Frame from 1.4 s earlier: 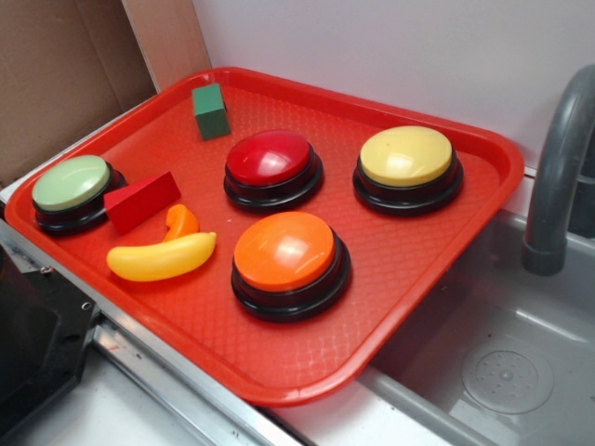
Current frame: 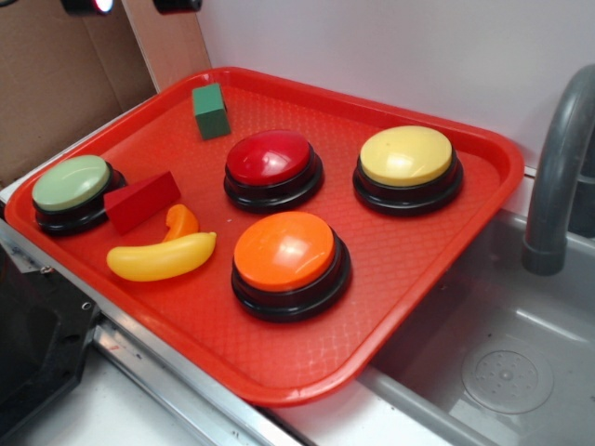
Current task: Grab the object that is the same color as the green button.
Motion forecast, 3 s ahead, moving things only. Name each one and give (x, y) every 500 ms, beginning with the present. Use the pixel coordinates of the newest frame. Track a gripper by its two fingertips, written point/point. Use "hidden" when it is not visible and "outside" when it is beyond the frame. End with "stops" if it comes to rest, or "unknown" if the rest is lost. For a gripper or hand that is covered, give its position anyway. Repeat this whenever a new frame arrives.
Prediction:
green block: (211, 111) (211, 111) (211, 111) (216, 111) (224, 109) (202, 94) (154, 63)
robot's right gripper: (116, 14)/(187, 13) (144, 25)/(212, 21) (183, 65)/(245, 63) (207, 104)/(264, 105) (218, 120)/(267, 122) (221, 126)/(262, 128) (174, 62)/(213, 72)

